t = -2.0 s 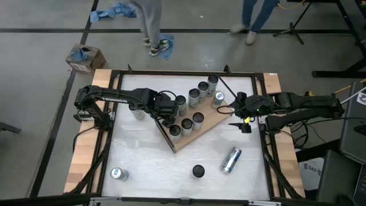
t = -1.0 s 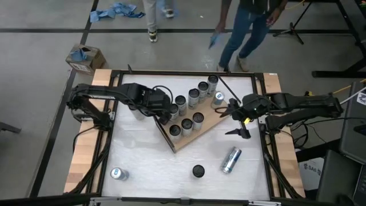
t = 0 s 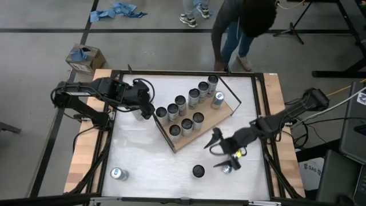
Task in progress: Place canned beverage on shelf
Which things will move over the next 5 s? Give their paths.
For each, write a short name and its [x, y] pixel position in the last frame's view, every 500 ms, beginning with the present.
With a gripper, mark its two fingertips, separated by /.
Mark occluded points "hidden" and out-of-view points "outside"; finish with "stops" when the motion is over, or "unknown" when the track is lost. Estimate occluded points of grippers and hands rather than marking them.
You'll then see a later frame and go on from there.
silver can with black top: [198, 171] [198, 171] [198, 171] [198, 171] [202, 163] [207, 150] [213, 136] [214, 125] [213, 116] [210, 116] [208, 117]
robot's right gripper: [213, 166]/[204, 149] [207, 181]/[198, 164] [203, 179]/[196, 162] [200, 180]/[193, 164] [198, 180]/[192, 167] [205, 174]/[200, 164] [215, 145]/[212, 134] [214, 128]/[211, 118] [211, 120]/[209, 110] [209, 119]/[206, 109] [206, 120]/[203, 111]

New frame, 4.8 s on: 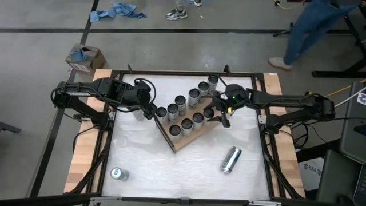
robot's right gripper: [207, 120]/[204, 111] [204, 120]/[201, 111] [203, 121]/[200, 111] [203, 121]/[201, 111] [204, 123]/[200, 109] [207, 119]/[204, 103] [218, 116]/[216, 101] [222, 122]/[223, 107] [221, 123]/[223, 109] [217, 122]/[220, 108] [217, 118]/[220, 104]

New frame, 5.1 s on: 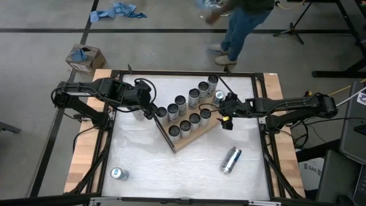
robot's left gripper: [146, 97]/[157, 107] [146, 97]/[157, 107] [146, 97]/[157, 107] [146, 97]/[157, 107] [146, 97]/[157, 107] [146, 97]/[157, 107] [148, 97]/[159, 107] [148, 97]/[159, 107] [148, 97]/[159, 107] [148, 106]/[158, 117] [160, 127]/[166, 141]
robot's right gripper: [217, 118]/[220, 104] [215, 117]/[218, 103] [215, 117]/[218, 103] [216, 121]/[218, 107] [222, 137]/[219, 123] [230, 158]/[225, 142] [236, 161]/[230, 146] [237, 160]/[230, 147] [237, 158]/[232, 149] [241, 163]/[237, 154] [240, 166]/[236, 157]

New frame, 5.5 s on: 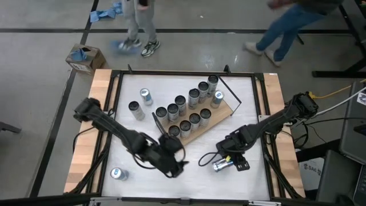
blue and silver can: [225, 163] [222, 165] [221, 165] [218, 167] [212, 168] [206, 168] [203, 167] stops
robot's left gripper: [181, 146]/[188, 161] [197, 156]/[204, 170] [197, 158]/[203, 173] [194, 162]/[201, 177] [193, 162]/[201, 177] [193, 161]/[201, 175] [194, 160]/[202, 173] [195, 162]/[201, 172] stops
robot's right gripper: [235, 165]/[232, 156] [231, 167]/[228, 159] [230, 168]/[227, 159] [227, 170]/[224, 162] [219, 173]/[216, 165] [214, 174]/[211, 165] [211, 173]/[208, 164] [211, 173]/[207, 163] [211, 174]/[208, 164] [212, 173]/[208, 163] [213, 171]/[210, 161]

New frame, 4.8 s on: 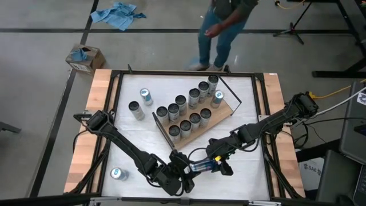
blue and silver can: [203, 166] [204, 166] [204, 165] [204, 163] [208, 159] [210, 157] [212, 153] [214, 150] [215, 148] stops
robot's left gripper: [195, 163]/[200, 171] [195, 163]/[200, 171] [195, 163]/[200, 171] [196, 160]/[201, 169] [199, 157]/[204, 166] [202, 155]/[207, 163] [204, 152]/[209, 161] [206, 146]/[211, 155] [207, 143]/[212, 151] stops
robot's right gripper: [212, 172]/[208, 162] [216, 170]/[213, 160] [226, 156]/[223, 145] [226, 148]/[223, 138] [227, 152]/[221, 143] [227, 151]/[220, 142] [225, 152]/[219, 144] [224, 150]/[218, 142] [223, 149]/[217, 141] [224, 152]/[218, 143] [225, 153]/[219, 144]

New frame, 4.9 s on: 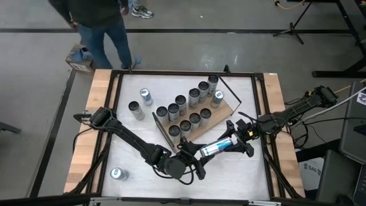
blue and silver can: [217, 147] [217, 148] [217, 149] [218, 149] [222, 141] [225, 130] [224, 117] [223, 108] [222, 106] [215, 105] [210, 105]
robot's left gripper: [208, 142]/[214, 150] [209, 142]/[215, 151] [210, 144]/[217, 156] [208, 143]/[215, 158] [201, 140]/[206, 157] [192, 129]/[197, 146] [190, 125]/[195, 141] [189, 121]/[194, 136] stops
robot's right gripper: [225, 153]/[219, 144] [224, 152]/[219, 145] [224, 152]/[219, 145] [224, 152]/[219, 144] [228, 145]/[224, 135] [235, 134]/[232, 124] [227, 122]/[225, 112] [230, 109]/[228, 100] [227, 107]/[225, 99] [218, 107]/[215, 99] [214, 106]/[211, 98]

